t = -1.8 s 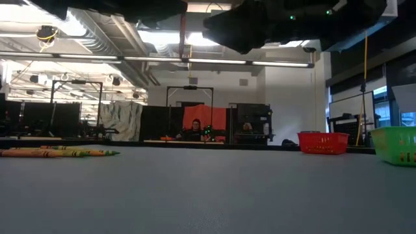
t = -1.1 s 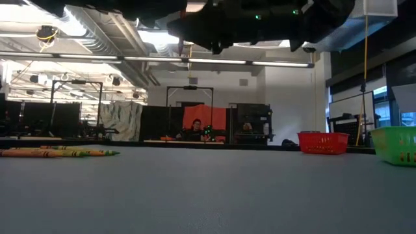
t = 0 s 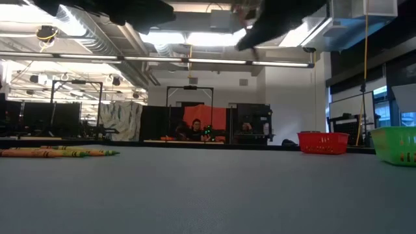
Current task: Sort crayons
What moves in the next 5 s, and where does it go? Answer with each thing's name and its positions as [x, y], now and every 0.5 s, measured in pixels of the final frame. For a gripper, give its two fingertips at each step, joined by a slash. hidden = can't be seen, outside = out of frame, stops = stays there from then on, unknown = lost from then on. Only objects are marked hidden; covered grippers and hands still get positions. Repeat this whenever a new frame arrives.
red crayon: [246, 33] [331, 61] [381, 78] [400, 95] [410, 112] hidden hidden hidden hidden hidden hidden
robot's left gripper: [176, 17]/[172, 12] [176, 17]/[172, 12] [176, 17]/[172, 12] [176, 17]/[172, 12] [177, 16]/[173, 11] [178, 28]/[175, 23] [144, 65]/[140, 63] [111, 89]/[106, 89] [95, 105]/[91, 105] [84, 131]/[79, 132] [81, 148]/[75, 151]
robot's right gripper: [239, 49]/[239, 49] [336, 80]/[335, 80] [387, 97]/[386, 97] [413, 117]/[412, 116] outside [337, 68]/[339, 72] [263, 63]/[265, 65] [231, 57]/[235, 59] [222, 47]/[226, 52] [223, 54]/[225, 58] [223, 55]/[226, 59]

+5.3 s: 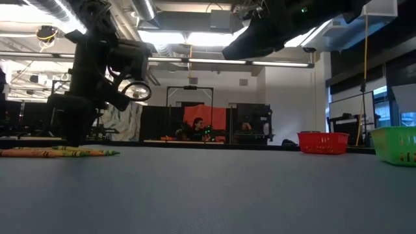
yellow crayon: [60, 148] [44, 149] [43, 149] [43, 149] [64, 127] [128, 78] [166, 45] [181, 33] [203, 35] [238, 40] [267, 54]
robot's left gripper: [79, 146]/[73, 149] [58, 149]/[51, 151] [58, 152]/[55, 153] [58, 152]/[58, 153] [78, 128]/[78, 129] [136, 72]/[136, 72] [181, 30]/[181, 30] [184, 19]/[184, 19] [184, 20]/[183, 19] [166, 28]/[161, 23] [164, 38]/[161, 35]
robot's right gripper: [223, 55]/[226, 59] [223, 55]/[226, 59] [223, 55]/[226, 59] [223, 55]/[226, 59] [224, 56]/[226, 60] [221, 53]/[224, 61] [199, 41]/[204, 51] [170, 36]/[176, 42] [170, 38]/[171, 39] [204, 53]/[205, 53] [273, 60]/[273, 60]

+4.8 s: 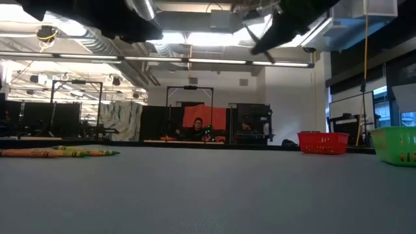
yellow crayon: [259, 43] [279, 70] [300, 98] [317, 120] hidden hidden hidden hidden hidden hidden hidden
robot's left gripper: [164, 38]/[161, 34] [164, 39]/[161, 36] [164, 39]/[160, 36] [164, 39]/[160, 36] [164, 39]/[161, 36] [164, 39]/[161, 36] [135, 86]/[132, 86] [87, 125]/[82, 125] [76, 145]/[71, 147] [78, 152]/[73, 155] [77, 154]/[76, 154]
robot's right gripper: [252, 53]/[252, 53] [289, 84]/[290, 84] [311, 115]/[312, 115] [315, 125]/[316, 124] [318, 129]/[320, 129] [303, 116]/[311, 116] [251, 55]/[254, 62] [233, 23]/[232, 30] [233, 26]/[232, 33] stops

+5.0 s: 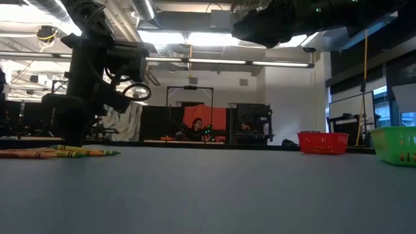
yellow crayon: [61, 150] [90, 124] [148, 76] [182, 41] [190, 27] [195, 31] [205, 39] [226, 49] [279, 70] [307, 103] [324, 122]
robot's left gripper: [77, 154]/[76, 154] [96, 133]/[95, 133] [159, 63]/[159, 63] [195, 14]/[195, 14] [192, 14]/[192, 14] [192, 17]/[192, 17] [192, 15]/[191, 13] [155, 23]/[153, 22] [143, 36]/[143, 36] [143, 40]/[143, 40] [143, 40]/[143, 40]
robot's right gripper: [234, 28]/[232, 35] [234, 27]/[232, 36] [235, 22]/[232, 38] [225, 30]/[223, 42] [191, 37]/[191, 48] [174, 24]/[175, 33] [176, 34]/[176, 36] [219, 55]/[219, 55] [277, 80]/[278, 80] [304, 109]/[305, 109] [323, 129]/[324, 129]

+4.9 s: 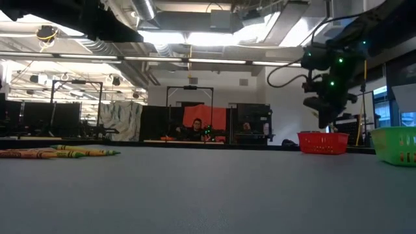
red crayon: [64, 151] [64, 151] [64, 151] [64, 151] [64, 151] [64, 151] [64, 151] [65, 152] [66, 152] [92, 118] [125, 76]
robot's left gripper: [143, 40]/[143, 40] [143, 40]/[143, 40] [143, 40]/[143, 39] [145, 65]/[144, 66] [130, 111]/[127, 111] [99, 134]/[94, 135] [90, 150]/[85, 152] [90, 152]/[86, 153] [87, 154]/[87, 154] [108, 125]/[108, 125] [139, 68]/[139, 68]
robot's right gripper: [321, 127]/[322, 127] [317, 131]/[322, 130] [280, 93]/[286, 94] [244, 34]/[246, 41] [240, 13]/[239, 21] [240, 17]/[239, 25] [240, 19]/[239, 26] [240, 18]/[239, 26] [240, 18]/[239, 26] [241, 22]/[239, 29] [240, 25]/[239, 36]

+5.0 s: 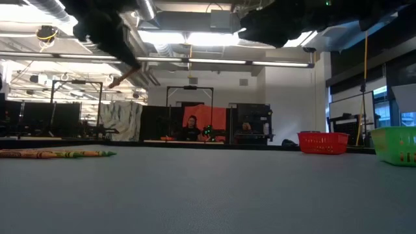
red crayon: [125, 76] [159, 47] [168, 22] [174, 30] [181, 32] [248, 34] [325, 37] [354, 64] [382, 90] [404, 112] hidden
robot's left gripper: [139, 68]/[139, 68] [169, 25]/[169, 25] [171, 6]/[171, 6] [176, 9]/[176, 8] [175, 13]/[173, 10] [161, 32]/[159, 30] stops
robot's right gripper: [240, 25]/[239, 36] [233, 25]/[233, 38] [196, 27]/[200, 38] [161, 29]/[166, 35] [167, 37]/[168, 37] [230, 27]/[230, 27] [333, 56]/[332, 57] [396, 107]/[396, 107] [408, 122]/[408, 121] [411, 124]/[411, 123] [411, 109]/[411, 105]

